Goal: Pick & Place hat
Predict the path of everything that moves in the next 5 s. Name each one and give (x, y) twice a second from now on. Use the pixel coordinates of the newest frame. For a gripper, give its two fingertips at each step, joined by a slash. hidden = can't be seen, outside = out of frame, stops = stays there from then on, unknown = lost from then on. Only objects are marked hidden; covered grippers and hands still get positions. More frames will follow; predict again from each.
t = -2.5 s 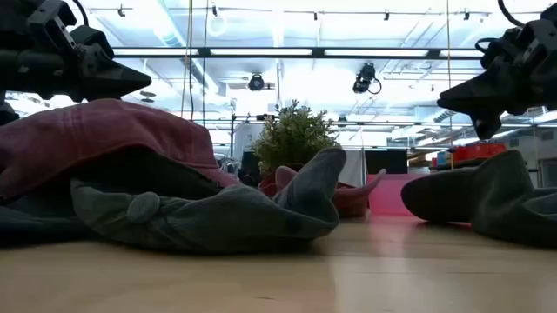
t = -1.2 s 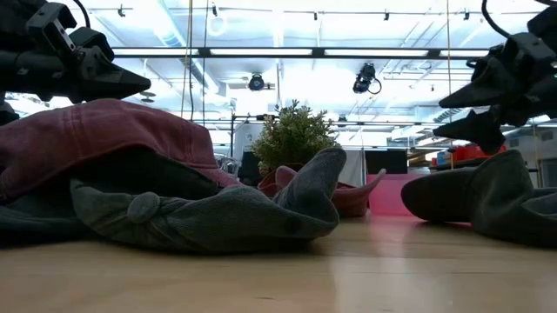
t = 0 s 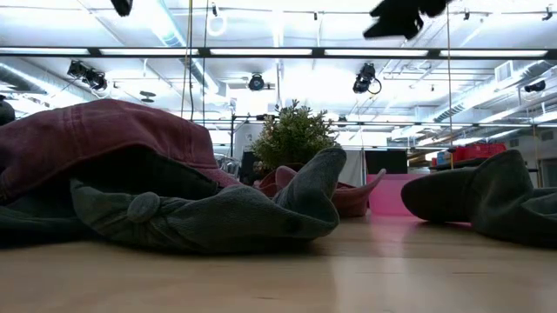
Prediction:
red baseball cap: (319, 191) (319, 191) (319, 191) (319, 191) (319, 191) (318, 191) (318, 187) (322, 156) (312, 69) (302, 22) (274, 10)
robot's left gripper: outside outside outside (174, 7)/(173, 6) (174, 7)/(174, 6) (174, 7)/(174, 6) (174, 7)/(174, 6) (179, 12)/(179, 11) (178, 19)/(178, 19) (192, 19)/(192, 18) outside
robot's right gripper: (373, 13)/(366, 33) outside (392, 2)/(376, 27) (373, 111)/(354, 104) (381, 185)/(354, 164) (364, 193)/(342, 167) (353, 184)/(350, 180) (342, 143)/(342, 143) outside outside outside

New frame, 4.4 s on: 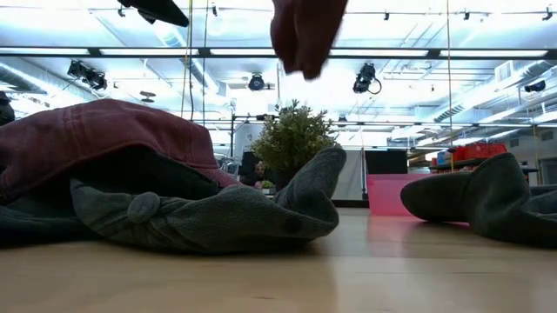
red baseball cap: (307, 24) (280, 13) (273, 10) (255, 7) (241, 6) (234, 4) (238, 4) (244, 5) hidden hidden hidden
robot's left gripper: (188, 24)/(188, 24) outside outside outside outside outside outside outside outside outside outside

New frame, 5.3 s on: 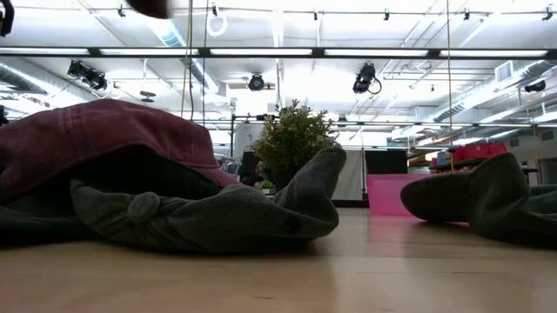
red baseball cap: (151, 4) (162, 31) (173, 58) (184, 84) (171, 116) (181, 134) (183, 154) (191, 152) (193, 147) (189, 148) (185, 149)
robot's left gripper: outside outside outside (194, 38)/(194, 38) (173, 73)/(173, 74) (179, 95)/(179, 95) (193, 118)/(193, 119) (206, 119)/(206, 119) (204, 104)/(204, 104) (194, 104)/(194, 104) (193, 106)/(193, 106)

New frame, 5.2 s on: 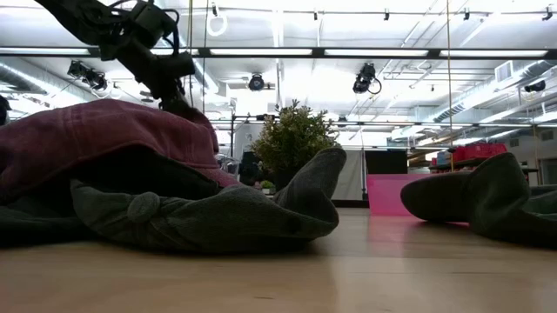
robot's left gripper: (190, 111)/(190, 111) (189, 140)/(189, 140) (181, 161)/(180, 161) (183, 164)/(183, 165) (176, 157)/(177, 160) (165, 146)/(165, 146) (163, 145)/(164, 147) (170, 134)/(173, 137) (175, 84)/(180, 66) (138, 74)/(131, 59) (133, 145)/(99, 150)
robot's right gripper: outside outside outside outside outside outside outside outside outside outside/(330, 18) outside/(310, 13)

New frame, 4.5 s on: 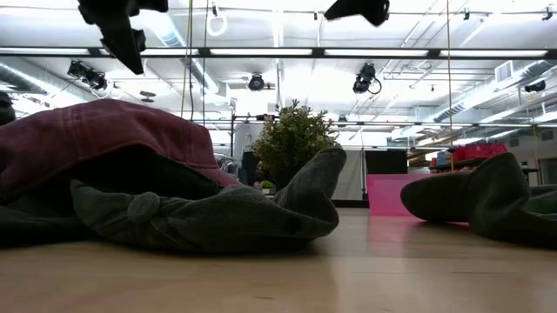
red baseball cap: (106, 153) (106, 153) (106, 153) (109, 151) (123, 139) (142, 122) (178, 90) (213, 59) (241, 35) stops
robot's left gripper: (138, 74)/(131, 59) (133, 145)/(99, 150) (158, 142)/(115, 152) (162, 175)/(122, 190) (150, 164)/(149, 164) (183, 47)/(183, 47) outside outside outside outside outside
robot's right gripper: outside/(330, 18) outside/(310, 13) outside/(301, 12) outside/(299, 9) outside/(299, 8) outside/(299, 10) outside/(300, 12) outside/(297, 15) outside/(288, 8) (262, 15)/(273, 16) (267, 24)/(272, 23)

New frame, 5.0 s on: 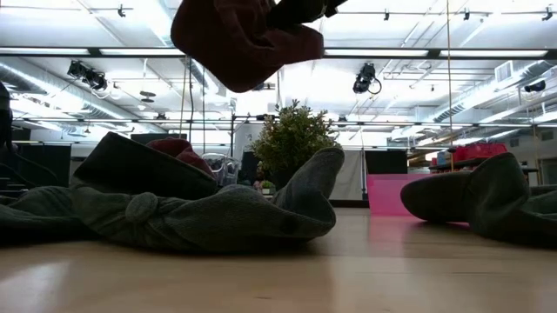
red baseball cap: (244, 35) (260, 38) (306, 33) (305, 34) (305, 36) (291, 38) (237, 49) (192, 30) (190, 42) (195, 80) (197, 115)
robot's left gripper: outside outside outside outside outside (280, 3)/(284, 3) (246, 24)/(246, 24) outside (198, 19)/(198, 19) (199, 58)/(199, 58) (203, 95)/(203, 95)
robot's right gripper: (267, 24)/(272, 23) outside outside outside outside outside outside outside stops

